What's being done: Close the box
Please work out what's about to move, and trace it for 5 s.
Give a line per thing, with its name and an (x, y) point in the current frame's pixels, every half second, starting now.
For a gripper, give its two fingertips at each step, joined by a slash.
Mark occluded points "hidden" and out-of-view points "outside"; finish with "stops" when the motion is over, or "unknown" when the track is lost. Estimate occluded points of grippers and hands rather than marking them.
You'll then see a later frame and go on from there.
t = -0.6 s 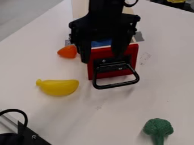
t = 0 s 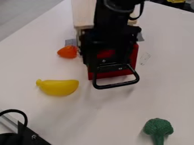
red drawer with black handle: (111, 56) (111, 56) (111, 56) (111, 56) (111, 56) (110, 55) (108, 50) (107, 47) stops
black robot gripper: (93, 72)/(122, 64) (99, 70)/(121, 60) (104, 69)/(120, 55) (104, 66)/(116, 52) (100, 74)/(113, 59) (102, 74)/(114, 59) (102, 62)/(115, 48) (99, 49)/(110, 36) (99, 47)/(110, 34) (94, 51)/(106, 37) (95, 68)/(109, 53)

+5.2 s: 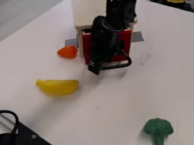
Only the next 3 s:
red drawer with black handle: (107, 47) (107, 45) (106, 43) stops
black robot gripper: (96, 74)/(110, 60) (101, 63)/(114, 51) (102, 57)/(113, 43) (100, 67)/(114, 55) (98, 63)/(116, 52) (86, 46)/(115, 39) (75, 41)/(111, 37)

